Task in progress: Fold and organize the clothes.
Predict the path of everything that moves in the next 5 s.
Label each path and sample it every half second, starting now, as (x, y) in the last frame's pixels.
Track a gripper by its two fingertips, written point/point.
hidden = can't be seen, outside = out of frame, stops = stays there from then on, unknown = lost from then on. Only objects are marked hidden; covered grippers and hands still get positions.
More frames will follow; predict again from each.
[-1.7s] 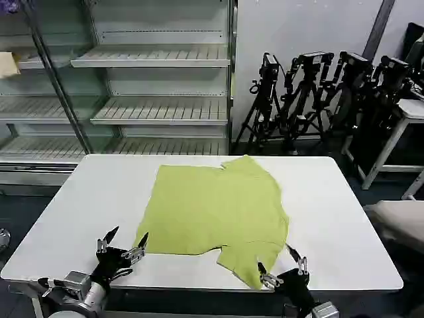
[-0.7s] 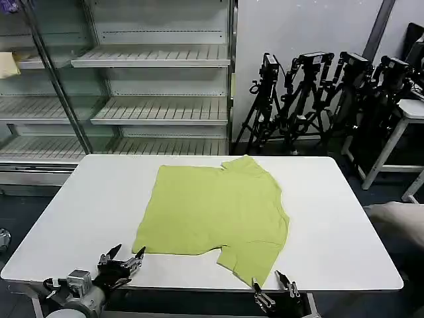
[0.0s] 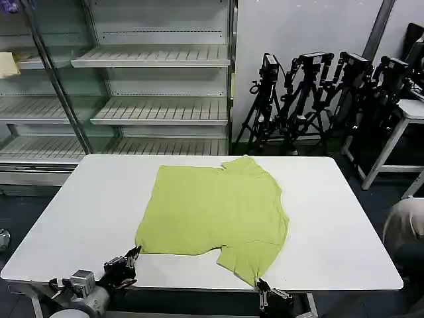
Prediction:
lime green T-shirt: (217, 213) (218, 208) (219, 203) (218, 197) (217, 196) (217, 195) (217, 195) (217, 197) (217, 205) (217, 212) (213, 225)
robot's left gripper: (140, 248)/(140, 248) (145, 232)/(145, 232) (148, 211)/(149, 211) (151, 201)/(152, 201) (151, 203)/(152, 203) (140, 203)/(160, 202) (140, 209)/(160, 210) (151, 215)/(151, 215) (152, 219)/(153, 219) (146, 232)/(146, 232) (131, 250)/(131, 250)
robot's right gripper: (261, 271)/(261, 271) (266, 243)/(266, 243) (268, 214)/(268, 214) (268, 199)/(268, 199) (267, 194)/(267, 194) (262, 198)/(281, 192) (268, 214)/(289, 207) (281, 222)/(281, 222) (281, 228)/(281, 228) (282, 241)/(282, 241) (285, 257)/(286, 256)

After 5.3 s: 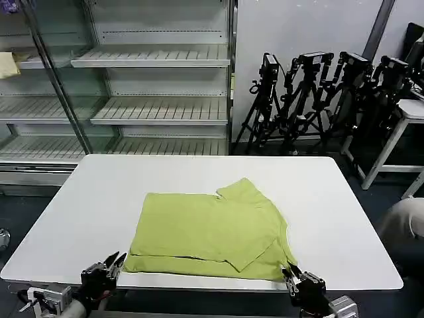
lime green T-shirt: (211, 234) (211, 234) (211, 234) (211, 234) (211, 234) (211, 234) (211, 234) (211, 235) (211, 235) (211, 241) (211, 244)
robot's left gripper: (110, 252)/(135, 256) (115, 229)/(140, 235) (129, 203)/(150, 208) (132, 192)/(152, 196) (135, 191)/(153, 194) (147, 193)/(147, 193) (151, 194)/(152, 194) (149, 193)/(150, 193) (148, 200)/(148, 201) (143, 207)/(143, 207) (145, 216)/(145, 216)
robot's right gripper: (275, 265)/(300, 254) (276, 227)/(301, 219) (261, 185)/(283, 181) (246, 174)/(265, 171) (239, 175)/(257, 173) (245, 176)/(245, 176) (245, 177)/(245, 177) (250, 177)/(250, 177) (255, 184)/(255, 184) (259, 198)/(259, 198) (263, 209)/(263, 209)

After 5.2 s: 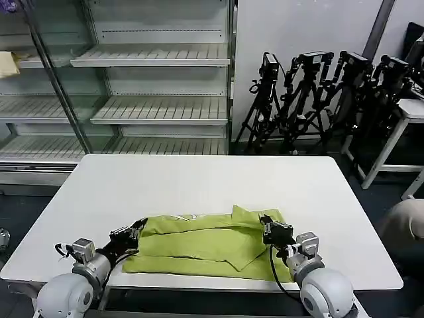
lime green T-shirt: (211, 246) (211, 246) (211, 247) (211, 247) (211, 247) (211, 247) (210, 247) (198, 245) (160, 243) (179, 242) (188, 242)
robot's left gripper: (146, 219)/(147, 219) (144, 221)/(145, 221) (141, 222)/(141, 222) (128, 224)/(150, 228) (126, 232)/(149, 232) (138, 238)/(138, 238) (141, 241)/(142, 241) (134, 235)/(134, 235) (91, 219)/(92, 219) (140, 212)/(141, 212) (181, 220)/(182, 220)
robot's right gripper: (263, 211)/(263, 211) (267, 212)/(267, 212) (270, 215)/(270, 215) (262, 220)/(284, 213) (265, 221)/(287, 213) (266, 222)/(290, 215) (267, 225)/(290, 217) (267, 226)/(290, 218) (265, 225)/(288, 217) (268, 227)/(291, 219) (278, 223)/(302, 215)

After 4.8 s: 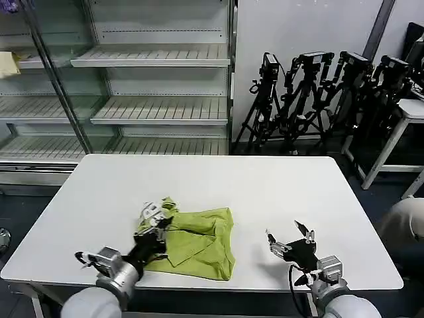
lime green T-shirt: (187, 241) (190, 243) (192, 243) (193, 244) (193, 244) (193, 244) (193, 244) (194, 244) (185, 241) (125, 229) (86, 219)
robot's left gripper: (166, 216)/(167, 216) (196, 223)/(197, 223) (210, 221)/(210, 221) (202, 214)/(225, 222) (178, 208)/(201, 213) (154, 225)/(177, 227) (162, 233)/(162, 233) (167, 235)/(167, 235) (164, 228)/(164, 228) (103, 216)/(103, 216) (59, 192)/(59, 192)
robot's right gripper: (272, 226)/(295, 218) (283, 220)/(307, 212) (286, 217)/(310, 210) (285, 217)/(310, 210) (281, 215)/(305, 208) (276, 217)/(301, 210) (276, 217)/(300, 210) (275, 217)/(299, 210) (273, 218)/(297, 211) stops

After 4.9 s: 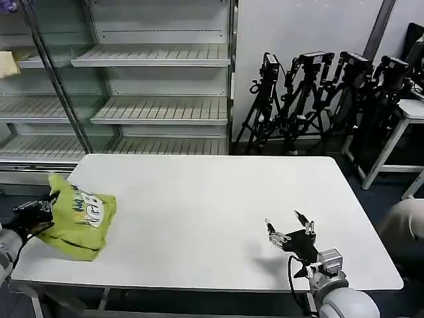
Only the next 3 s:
lime green T-shirt: (77, 219) (123, 219) (171, 229) (181, 239) stops
robot's left gripper: (57, 197)/(58, 197) (123, 198)/(123, 198) (177, 214)/(200, 220) (197, 200)/(222, 206) (156, 188)/(180, 194) (108, 189)/(133, 195) (93, 187)/(118, 193)
robot's right gripper: (272, 216)/(296, 208) (276, 216)/(300, 209) (283, 212)/(308, 206) (287, 204)/(312, 197) (275, 194)/(300, 188) (265, 194)/(289, 188) (260, 189)/(284, 182)

